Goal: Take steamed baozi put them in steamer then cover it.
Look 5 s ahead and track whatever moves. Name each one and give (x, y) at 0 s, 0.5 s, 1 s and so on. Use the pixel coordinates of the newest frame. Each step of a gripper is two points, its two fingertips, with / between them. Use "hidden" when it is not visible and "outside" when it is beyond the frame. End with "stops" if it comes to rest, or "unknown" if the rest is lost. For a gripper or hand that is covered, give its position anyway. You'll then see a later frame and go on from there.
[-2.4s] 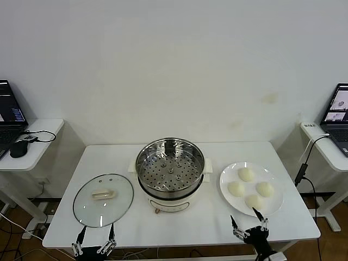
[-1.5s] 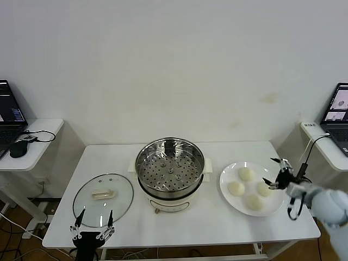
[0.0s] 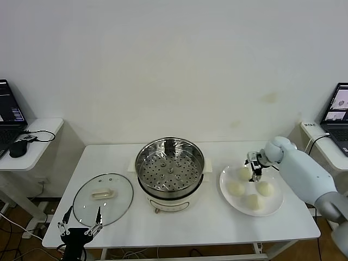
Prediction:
white baozi: (246, 174) (246, 173) (242, 162) (214, 140) (185, 138) (169, 148) (166, 154) stops
robot's left gripper: (71, 206)/(98, 207) (71, 206)/(98, 206) (73, 203)/(100, 204) (72, 199)/(99, 200) (67, 198)/(94, 198) (66, 197)/(94, 197) (65, 197)/(93, 197) (64, 195)/(92, 195) (64, 193)/(92, 193) (64, 196)/(92, 196) (61, 197)/(89, 198)
robot's right gripper: (246, 168)/(249, 183) (247, 168)/(249, 180) (241, 144)/(244, 157) (202, 126)/(209, 140) (169, 137)/(180, 148) (162, 149)/(175, 156) (159, 152)/(176, 160) (179, 133)/(194, 147) (228, 143)/(237, 162) (245, 171)/(252, 190) (240, 179)/(246, 197)

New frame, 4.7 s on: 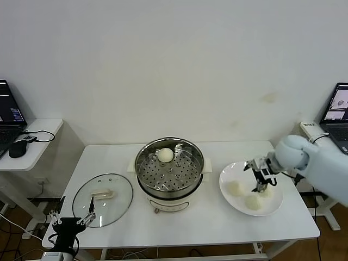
white baozi: (236, 188) (236, 188) (236, 187) (237, 175) (229, 162) (187, 152) (158, 158) (152, 166) stops
robot's right gripper: (245, 177)/(251, 196) (237, 179)/(242, 198) (234, 182)/(238, 196) (237, 176)/(240, 189) (222, 142)/(225, 156) (176, 142)/(178, 157) (155, 156)/(156, 170) (152, 160)/(153, 177) (176, 144)/(181, 163) (231, 155)/(240, 175) (256, 181)/(265, 202)

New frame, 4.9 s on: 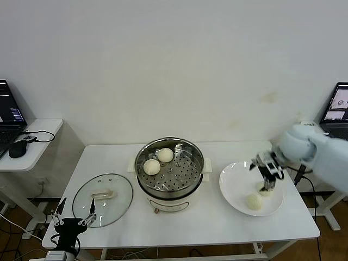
white baozi: (254, 202) (254, 202) (254, 202) (253, 201) (251, 187) (231, 158) (190, 152) (169, 168) (165, 178) stops
robot's left gripper: (65, 198)/(92, 199) (63, 199)/(90, 200) (62, 199)/(89, 200) (62, 200)/(89, 200) (63, 198)/(90, 198) (62, 197)/(89, 198) (57, 197)/(85, 197) (57, 197)/(85, 197) (58, 198)/(86, 198) (56, 197)/(84, 196) (59, 196)/(87, 196)
robot's right gripper: (254, 177)/(262, 197) (261, 191)/(268, 210) (255, 193)/(262, 212) (251, 196)/(255, 210) (252, 184)/(256, 197) (225, 140)/(229, 154) (179, 150)/(186, 162) (160, 170)/(171, 180) (159, 176)/(174, 185) (168, 151)/(183, 167) (223, 146)/(231, 166)

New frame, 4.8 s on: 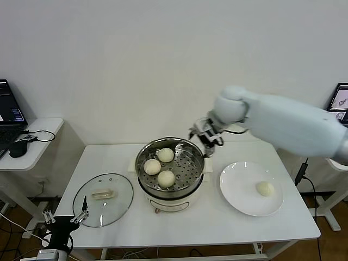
white baozi: (265, 189) (265, 189) (265, 189) (265, 189) (265, 188) (250, 176) (224, 156) (195, 142) (179, 157) (182, 164) (182, 164)
robot's left gripper: (56, 196)/(84, 196) (61, 197)/(88, 198) (62, 198)/(89, 199) (62, 198)/(89, 199) (63, 198)/(90, 198) (63, 196)/(91, 196) (64, 193)/(92, 194) (61, 194)/(89, 194) stops
robot's right gripper: (198, 141)/(208, 160) (248, 160)/(254, 180) (266, 174)/(270, 193) (267, 179)/(270, 197) (266, 184)/(268, 197) (267, 177)/(269, 189) (240, 143)/(241, 157) (194, 138)/(195, 152) (181, 152)/(182, 165) (184, 157)/(184, 171) (186, 145)/(185, 164)

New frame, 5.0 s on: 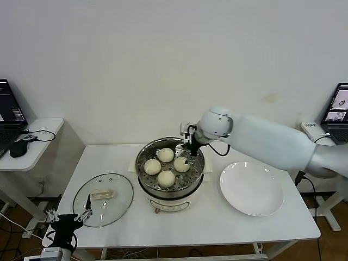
glass lid with cream handle: (103, 200) (103, 200) (103, 200) (103, 200) (103, 200) (103, 200) (103, 200) (103, 198) (103, 198) (101, 198) (89, 191)
robot's left gripper: (60, 194)/(88, 194) (64, 196)/(92, 197) (69, 197)/(96, 199) (73, 197)/(90, 207) (87, 193)/(95, 205) (92, 184)/(98, 196) (96, 179)/(101, 192) (99, 175)/(103, 188) (100, 178)/(101, 184) (99, 181)/(100, 182) (87, 172)/(88, 174)
robot's right gripper: (186, 145)/(185, 164) (191, 132)/(182, 151) (222, 138)/(203, 150) (274, 171)/(251, 173) (296, 194)/(271, 192) (301, 205)/(275, 203) (301, 209)/(275, 207) (298, 210)/(273, 208) (295, 212)/(270, 211) (293, 213)/(269, 212) (291, 212)/(267, 211)

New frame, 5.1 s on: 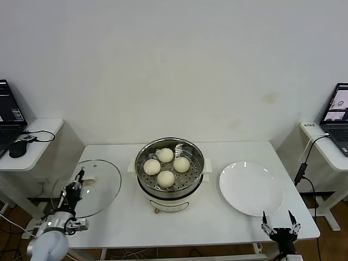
glass lid with cream handle: (86, 189) (96, 173) (124, 167) (149, 160) (163, 162) (169, 164) stops
robot's left gripper: (84, 170)/(84, 171) (86, 151)/(87, 152) (118, 145)/(119, 147) (145, 136)/(146, 138) (161, 139)/(162, 140) (168, 141)/(168, 143) (169, 143)/(169, 144) (167, 140)/(169, 151) (146, 151)/(156, 167) (98, 182)/(124, 189) (86, 211)/(111, 208)
robot's right gripper: (290, 212)/(266, 211) (283, 209)/(260, 210) (271, 208)/(248, 211) (266, 212)/(245, 215) (264, 214)/(243, 218) (263, 216)/(242, 220) (262, 217)/(242, 222) (261, 218)/(241, 222) (260, 218)/(239, 223) (256, 216)/(235, 221) (256, 216)/(235, 222)

